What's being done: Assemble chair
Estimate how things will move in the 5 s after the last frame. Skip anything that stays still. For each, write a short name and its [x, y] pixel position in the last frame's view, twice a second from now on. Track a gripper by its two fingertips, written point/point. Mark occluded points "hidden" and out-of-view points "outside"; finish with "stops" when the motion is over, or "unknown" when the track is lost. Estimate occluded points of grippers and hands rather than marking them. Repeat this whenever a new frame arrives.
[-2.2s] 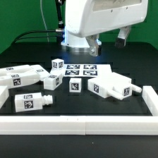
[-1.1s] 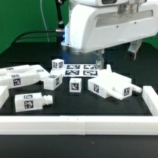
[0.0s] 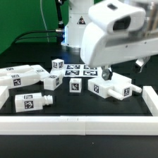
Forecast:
gripper: [109, 78]/[133, 72] [110, 80]/[133, 73] [107, 87]/[131, 81] [107, 87]/[130, 81] [107, 86]/[131, 80] [106, 91]/[129, 85] [107, 98]/[130, 92] [110, 98]/[127, 93] [116, 96]/[120, 95] [114, 90]/[118, 89] [113, 69]/[117, 68]

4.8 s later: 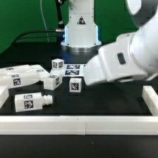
white chair seat with two pegs: hidden [113, 72] [116, 82] [119, 92] [121, 91] [126, 87] [128, 88] [129, 92] [134, 100] [135, 101] [135, 101]
gripper: [115, 77]/[119, 76] [110, 65]/[114, 65] [110, 67]/[114, 67] [110, 72]/[115, 72] [110, 70]/[115, 70] [111, 66]/[116, 65] [113, 65]/[119, 65] [113, 68]/[118, 67] [121, 77]/[127, 77] [120, 76]/[126, 76] [120, 76]/[126, 76]

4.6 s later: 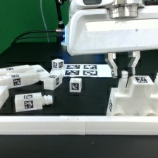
white chair seat with two pegs: [135, 101] [135, 101] [134, 101] [134, 101] [134, 101] [134, 101] [134, 101] [130, 101] [123, 101] stops
gripper: [120, 76]/[126, 76] [120, 76]/[125, 76] [107, 78]/[137, 76] [108, 79]/[142, 76] [108, 80]/[142, 75] [105, 95]/[140, 90] [102, 101]/[135, 96] [101, 96]/[132, 91] [100, 97]/[131, 91] [95, 95]/[123, 89] [96, 95]/[124, 89]

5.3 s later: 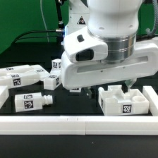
white chair seat with two pegs: [123, 101] [123, 101] [123, 101] [125, 101] [127, 102] [130, 106] [133, 110] [133, 110] [133, 110] [131, 109] [130, 108]
gripper: [94, 96]/[122, 91] [91, 100]/[117, 95] [92, 106]/[117, 102] [102, 104]/[107, 104] [103, 104]/[104, 104] [106, 109]/[107, 109] [107, 113]/[108, 113] [108, 114]/[109, 114] [94, 109]/[112, 107] [80, 89]/[107, 87] [80, 90]/[107, 88]

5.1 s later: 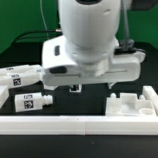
white chair leg: [54, 80] [54, 80] [54, 80] [54, 80] [54, 80] [54, 80] [54, 80] [54, 80] [54, 80] [62, 70] [69, 59]
gripper: [77, 89]/[105, 87] [50, 77]/[77, 77] [50, 77]/[77, 78] [34, 72]/[58, 73] [34, 73]/[58, 74] [39, 71]/[61, 73] [38, 78]/[59, 80] [41, 79]/[59, 81] [45, 80]/[55, 81] [50, 57]/[61, 57] [55, 52]/[66, 52]

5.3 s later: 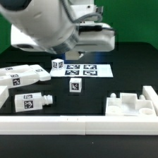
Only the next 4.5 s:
white chair leg: [74, 53] [85, 48] [106, 58] [111, 57] [116, 57] [121, 57] [134, 65] [144, 71] [147, 80] [150, 87]
gripper: [68, 51]/[79, 51] [80, 46]/[92, 46] [100, 57]/[114, 57] [103, 52]/[117, 51] [113, 50]/[127, 49] [113, 53]/[127, 52] [132, 61]/[147, 59] [132, 63]/[148, 62] [139, 75]/[153, 74] [144, 80]/[157, 79]

